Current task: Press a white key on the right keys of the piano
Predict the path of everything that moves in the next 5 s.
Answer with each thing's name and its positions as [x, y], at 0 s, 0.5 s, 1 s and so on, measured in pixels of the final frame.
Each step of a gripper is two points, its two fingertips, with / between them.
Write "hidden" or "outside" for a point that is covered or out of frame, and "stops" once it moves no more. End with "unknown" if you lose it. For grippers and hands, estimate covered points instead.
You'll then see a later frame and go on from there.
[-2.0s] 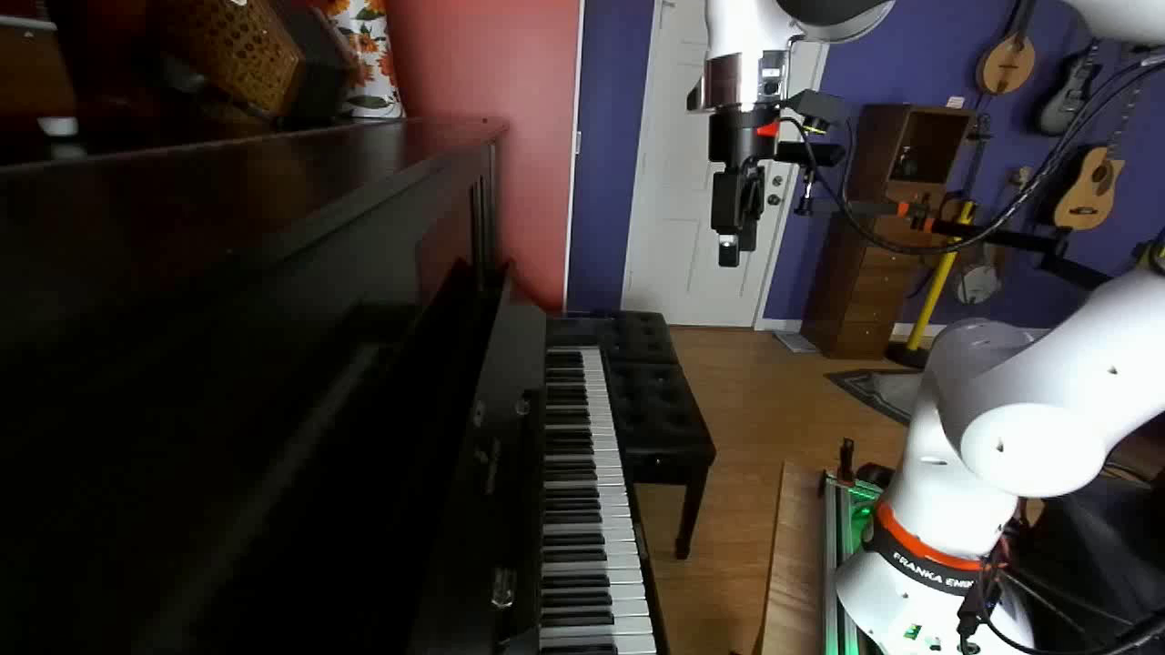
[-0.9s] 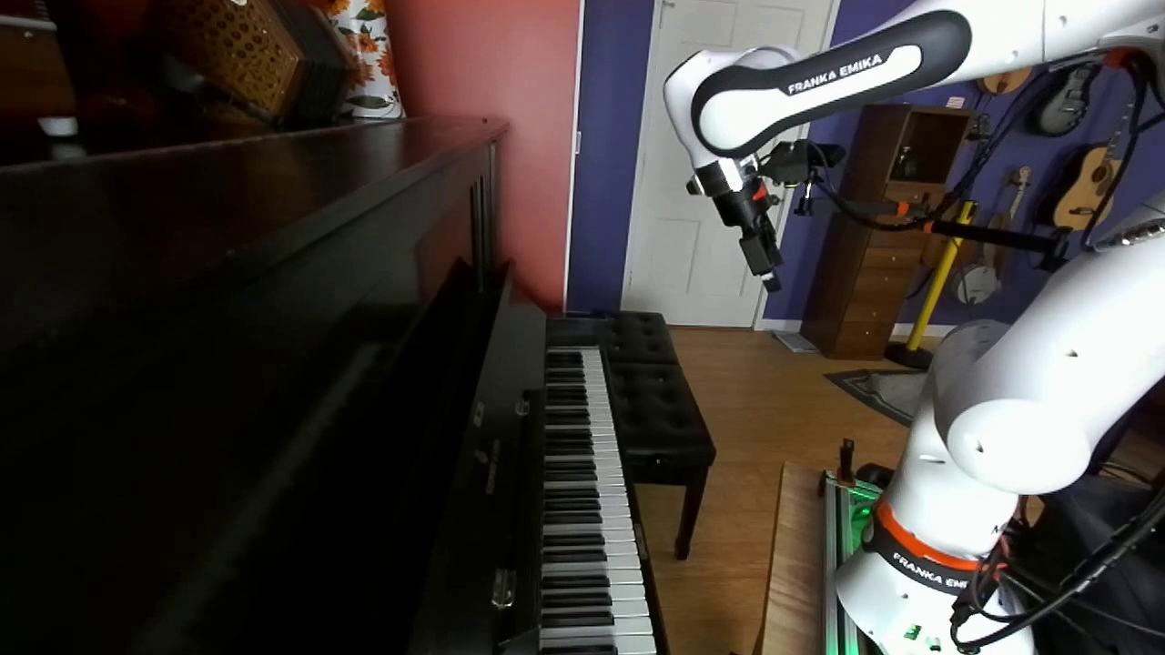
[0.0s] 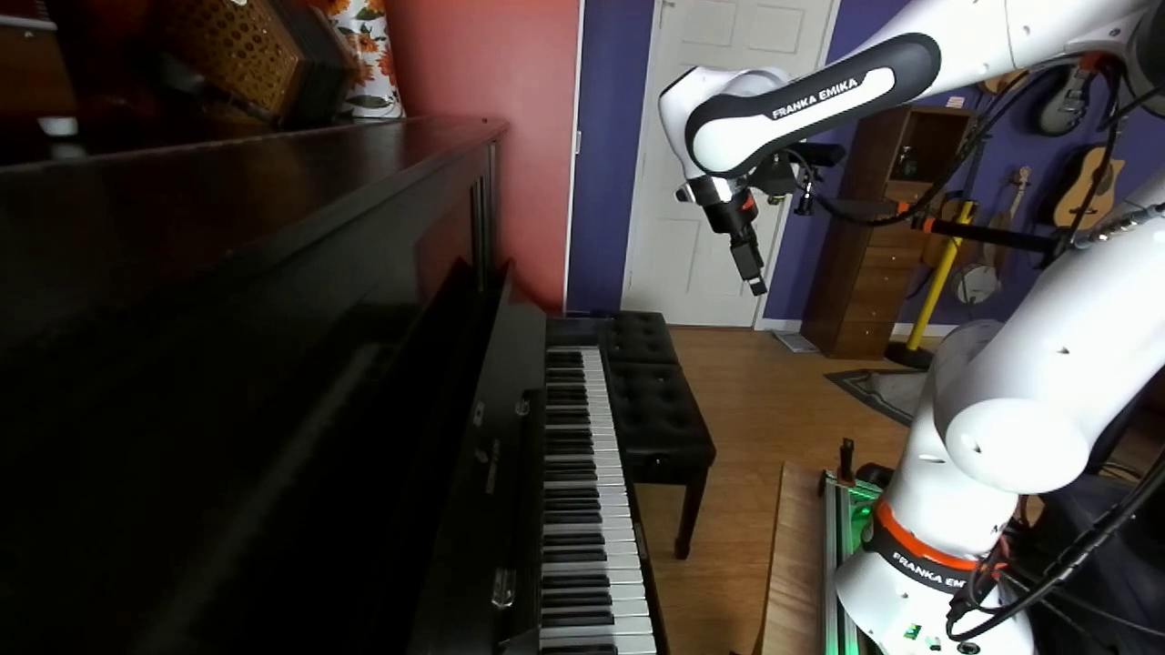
gripper: [760, 270]/[763, 294] [689, 290]/[694, 314] [675, 304]/[681, 327] [674, 308]/[680, 331] [663, 329]/[673, 350] [654, 340]/[664, 360] [641, 345]/[649, 364] [634, 366]/[636, 373] [622, 382]/[622, 382] [611, 390]/[611, 390] [601, 393]/[601, 393]

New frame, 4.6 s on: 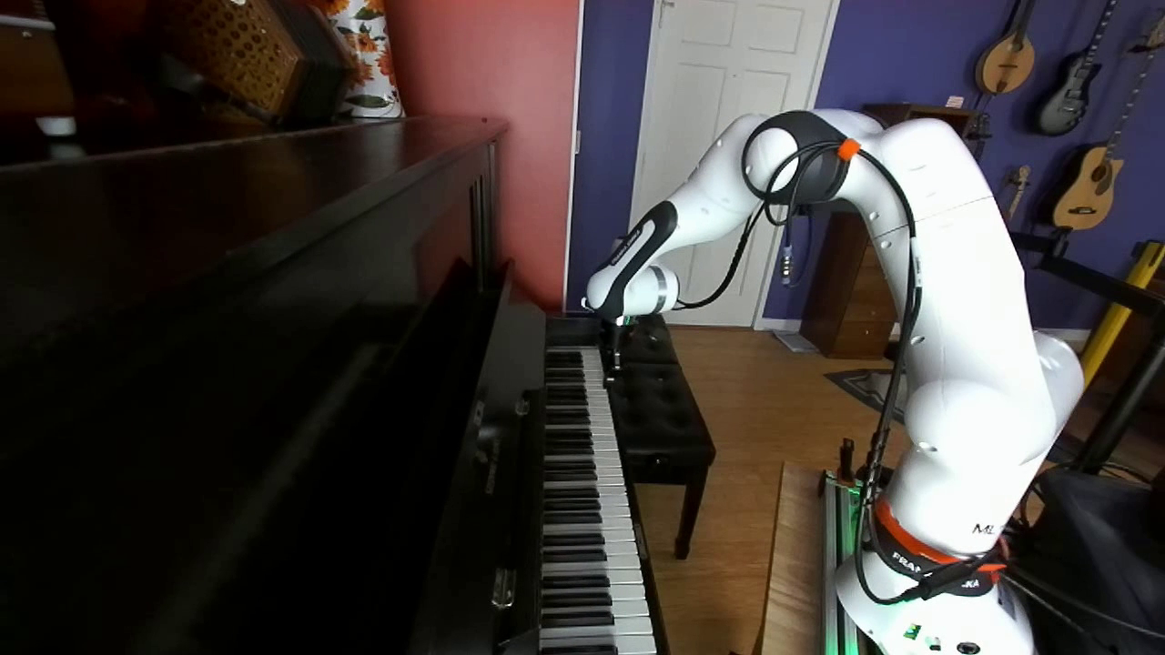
gripper: [608, 390]/[608, 390] [600, 394]/[600, 394] [598, 395]/[598, 395] [595, 397]/[595, 397] [596, 399]/[596, 400] [596, 400]/[596, 400] [597, 399]/[597, 399] [593, 386]/[593, 386] [592, 369]/[595, 378] [592, 343]/[596, 363] [599, 317]/[601, 339]

